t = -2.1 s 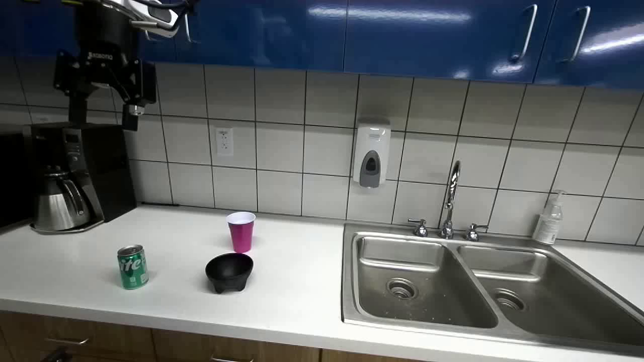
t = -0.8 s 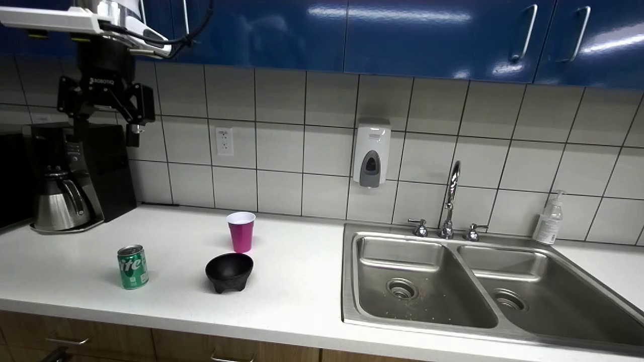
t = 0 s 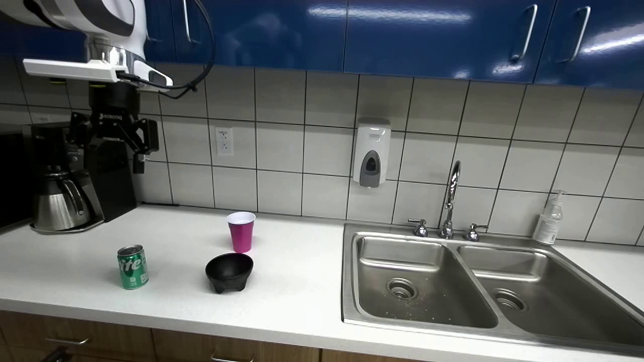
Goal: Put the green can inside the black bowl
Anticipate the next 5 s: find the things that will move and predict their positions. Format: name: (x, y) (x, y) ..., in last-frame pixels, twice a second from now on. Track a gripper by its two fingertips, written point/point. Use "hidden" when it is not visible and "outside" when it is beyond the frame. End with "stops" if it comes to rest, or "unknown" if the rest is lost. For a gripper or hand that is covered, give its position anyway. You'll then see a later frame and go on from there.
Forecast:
gripper: (139, 173)/(93, 170) (137, 188)/(92, 185) (134, 199)/(89, 196) (126, 209)/(80, 207) (122, 221)/(76, 221) (124, 231)/(80, 231) (129, 239)/(87, 239) (136, 250)/(97, 250) (141, 257)/(103, 256) (144, 262)/(107, 262) (147, 266)/(110, 265)

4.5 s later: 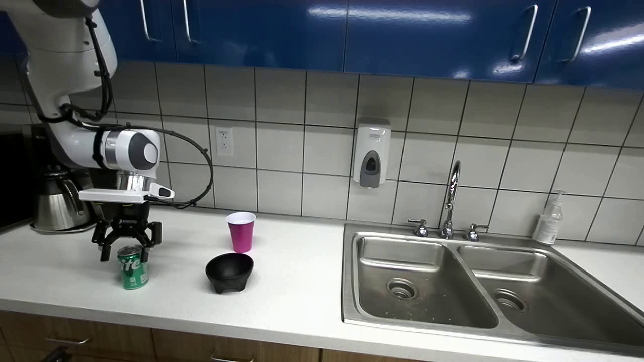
green soda can: (133, 267) (133, 267) (133, 267) (132, 266) (131, 264) (136, 255) (144, 248) (154, 243) (167, 243) (179, 244) (190, 244)
gripper: (143, 262)/(106, 261) (147, 266)/(110, 265) (145, 268)/(113, 268) (141, 271)/(117, 270) (139, 267)/(115, 267) (143, 259)/(119, 258) (151, 252)/(129, 251) (161, 247)/(139, 246) (172, 248)/(151, 246) (183, 250)/(164, 246) (194, 250)/(176, 245)

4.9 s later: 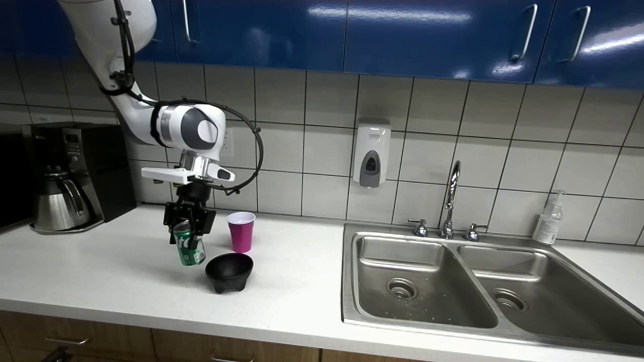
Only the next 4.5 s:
green soda can: (189, 243) (198, 245) (207, 247) (215, 250) (219, 255) (223, 260) (224, 263) stops
gripper: (192, 250)/(175, 245) (200, 250)/(184, 245) (210, 252)/(195, 246) (216, 257)/(202, 250) (220, 261)/(206, 254) (222, 266)/(208, 258) (227, 265)/(208, 252) (229, 256)/(210, 244) (219, 243)/(198, 232) (201, 241)/(177, 232)

